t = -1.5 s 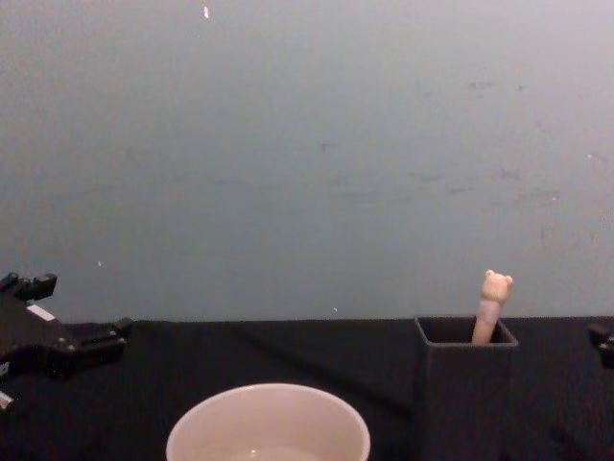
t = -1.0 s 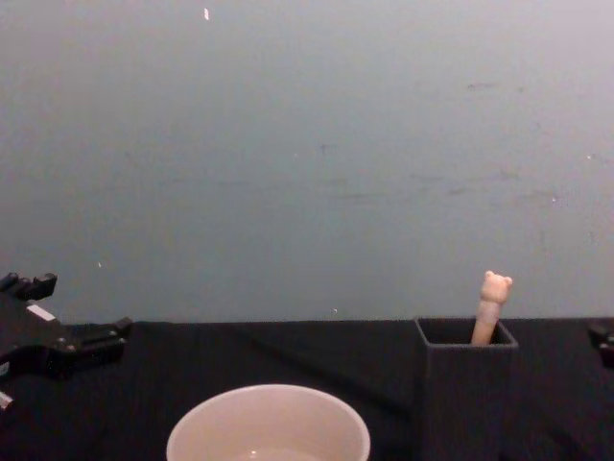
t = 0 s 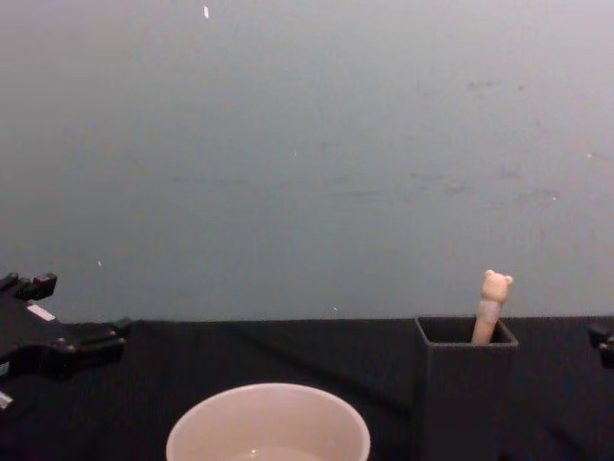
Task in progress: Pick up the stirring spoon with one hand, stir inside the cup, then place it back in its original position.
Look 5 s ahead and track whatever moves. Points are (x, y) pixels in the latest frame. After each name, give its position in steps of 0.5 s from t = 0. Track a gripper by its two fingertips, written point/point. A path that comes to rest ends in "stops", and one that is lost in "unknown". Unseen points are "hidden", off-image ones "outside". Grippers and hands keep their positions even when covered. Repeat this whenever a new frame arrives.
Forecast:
spoon with bear-shaped handle: (473, 368) (473, 368) (473, 368) (473, 368) (473, 368) (473, 368) (473, 368) (473, 368) (474, 367) (482, 365) (483, 332)
robot's right gripper: (599, 334)/outside (601, 320)/outside (574, 323)/outside (516, 323)/(571, 298) (477, 310)/(533, 288) (456, 305)/(513, 285) (456, 306)/(513, 286) (457, 305)/(512, 286) (469, 300)/(499, 289) (480, 297)/(494, 293) (480, 298)/(494, 293)

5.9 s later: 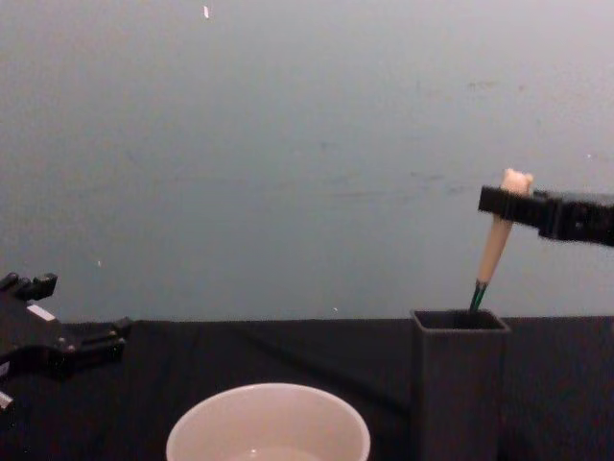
spoon with bear-shaped handle: (485, 274) (473, 211) (411, 207) (340, 276) (296, 328) (253, 380) (244, 376) (290, 360) (306, 376) (264, 382) (242, 356)
robot's right gripper: (489, 201)/(503, 200) (496, 126)/(509, 127) (426, 118)/(439, 120) (339, 193)/(353, 192) (291, 263)/(306, 258) (235, 313)/(251, 304) (220, 299)/(237, 292) (273, 276)/(288, 270) (302, 292)/(317, 284) (246, 300)/(263, 292) (224, 274)/(241, 267)

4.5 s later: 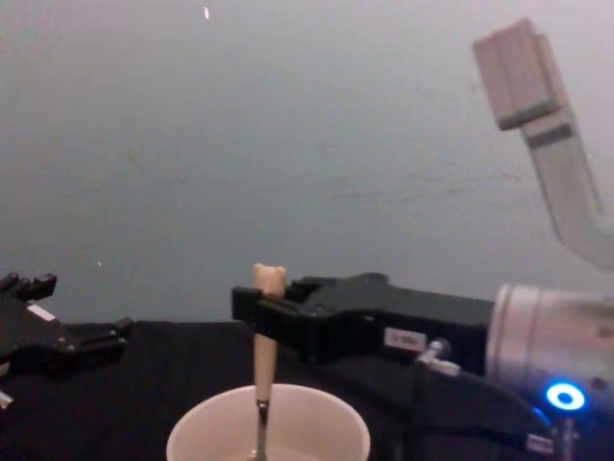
spoon with bear-shaped handle: (264, 382) (242, 356) (297, 351) (310, 376) (254, 381) (269, 373) (305, 362) (304, 362) (278, 367) (264, 361) (299, 310)
robot's right gripper: (246, 300)/(263, 292) (224, 274)/(241, 267) (280, 265)/(295, 259) (302, 285)/(317, 278) (228, 304)/(245, 295) (221, 277)/(238, 269) (286, 266)/(301, 260) (294, 292)/(310, 284) (232, 315)/(249, 306) (248, 290)/(264, 283) (284, 302)/(298, 293)

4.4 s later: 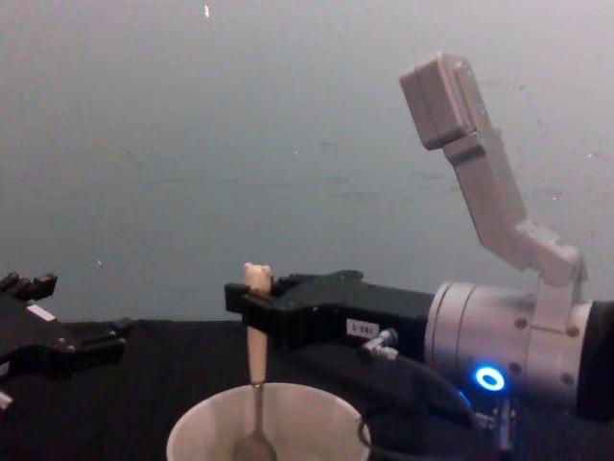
spoon with bear-shaped handle: (257, 372) (292, 320) (327, 269) (363, 217) (415, 230) (468, 242) (484, 279) (469, 334) (470, 349) (472, 357) (475, 357)
robot's right gripper: (238, 294)/(255, 287) (284, 300)/(299, 291) (281, 246)/(297, 240) (366, 122)/(381, 124) (471, 78)/(485, 82) (503, 135)/(516, 136) (474, 201)/(488, 199) (459, 261)/(473, 258) (460, 289)/(474, 286) (470, 287)/(485, 285) (476, 289)/(490, 287)

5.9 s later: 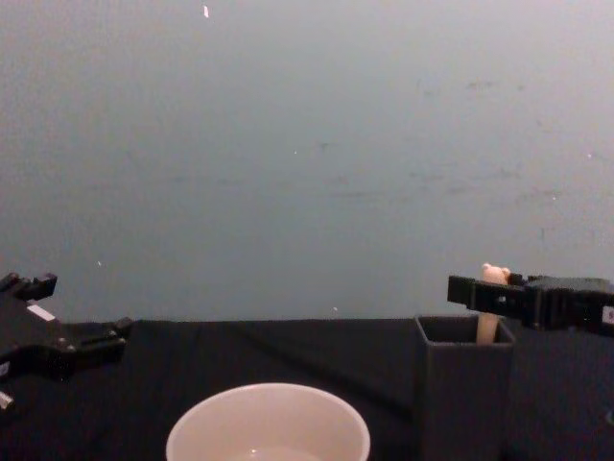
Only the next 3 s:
robot's right gripper: (457, 290)/(500, 284) (457, 263)/(519, 256) (550, 183)/outside (583, 343)/outside (583, 360)/outside stops

